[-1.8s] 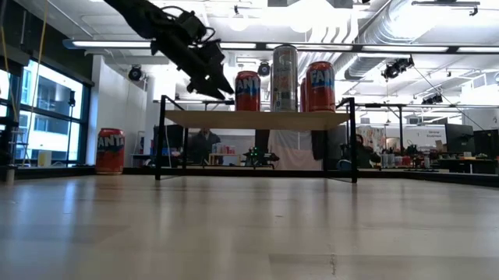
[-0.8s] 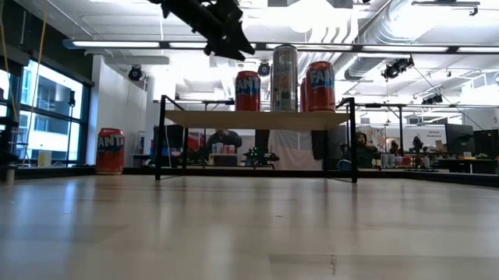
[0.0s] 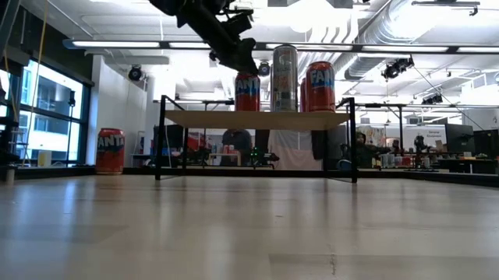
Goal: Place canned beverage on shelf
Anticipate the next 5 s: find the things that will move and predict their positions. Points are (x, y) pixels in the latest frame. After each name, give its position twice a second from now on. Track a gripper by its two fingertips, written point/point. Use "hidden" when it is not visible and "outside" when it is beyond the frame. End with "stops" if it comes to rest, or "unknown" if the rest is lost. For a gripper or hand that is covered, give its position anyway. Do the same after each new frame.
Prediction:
robot's left gripper: (247, 72)/(256, 74) (244, 74)/(254, 76) (236, 58)/(246, 56) (225, 88)/(235, 85) (228, 86)/(238, 84) (225, 87)/(234, 84) (220, 91)/(230, 89) (223, 88)/(233, 86) (222, 87)/(231, 85) (189, 56)/(198, 54) (128, 85)/(140, 84)

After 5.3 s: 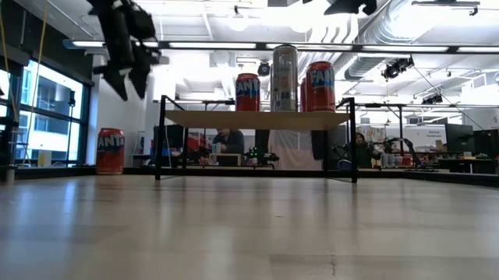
robot's left gripper: (125, 101)/(141, 100) (121, 109)/(138, 113) (119, 114)/(137, 120) (116, 118)/(136, 124) (116, 112)/(136, 119) (129, 93)/(153, 100) (105, 105)/(136, 107) (96, 118)/(126, 119) (98, 120)/(128, 121) (94, 121)/(124, 124) (98, 124)/(127, 125)
robot's right gripper: (303, 3)/(321, 15) outside outside outside outside outside outside outside outside/(355, 1) stops

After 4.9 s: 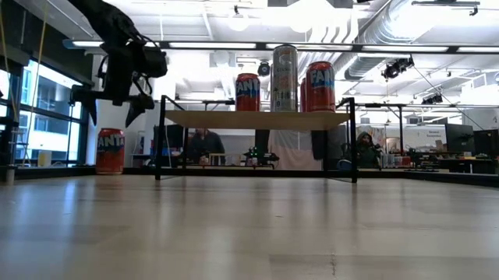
orange Fanta can: (110, 151) (113, 151) (111, 151) (112, 151) (114, 149) (117, 143) (119, 127) (129, 97) (154, 75) (183, 54) (211, 44)
robot's left gripper: (96, 123)/(125, 125) (104, 129)/(132, 129) (97, 136)/(124, 136) (99, 144)/(125, 144) (103, 144)/(125, 143) (107, 138)/(130, 139) (109, 120)/(133, 122) (115, 92)/(139, 91) (140, 59)/(157, 49) (173, 47)/(187, 31) (201, 44)/(217, 30)
robot's right gripper: outside/(355, 1) (343, 2)/(356, 7) (344, 5)/(357, 11) (344, 5)/(357, 10) (344, 5)/(357, 10) (344, 5)/(357, 10) (344, 5)/(357, 10) (345, 5)/(357, 10) outside outside outside

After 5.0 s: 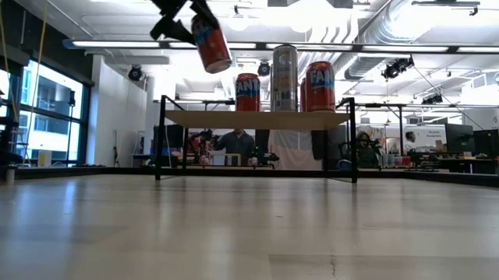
orange Fanta can: (211, 44) (225, 58) (239, 65) (241, 44) (247, 65) (245, 73) (245, 77) (246, 82) stops
robot's left gripper: (201, 44)/(217, 30) (213, 56)/(232, 46) (225, 62)/(247, 51) (231, 40)/(253, 27) (233, 59)/(256, 51) (231, 66)/(254, 61) (235, 71)/(258, 66) (233, 76)/(256, 73) (232, 79)/(255, 75) stops

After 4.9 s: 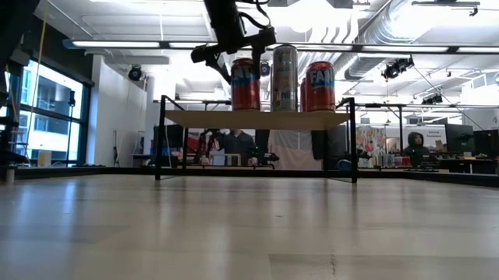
robot's left gripper: (232, 81)/(256, 76) (230, 83)/(257, 77) (235, 82)/(262, 75) (235, 83)/(263, 76) (233, 80)/(260, 73) (233, 81)/(260, 74) (233, 81)/(260, 74) (232, 81)/(260, 74) (231, 82)/(262, 74) (231, 76)/(262, 66) (221, 55)/(250, 44)

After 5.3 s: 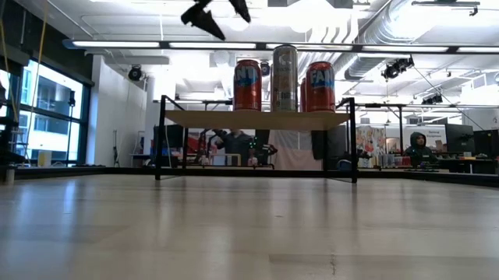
robot's left gripper: (224, 40)/(247, 25) (206, 41)/(223, 33) (205, 58)/(222, 52) (220, 64)/(238, 56) (229, 64)/(247, 54) (220, 60)/(239, 59) (212, 66)/(231, 65) (215, 80)/(233, 78) (216, 82)/(235, 79) (223, 69)/(242, 65) (230, 62)/(252, 58)

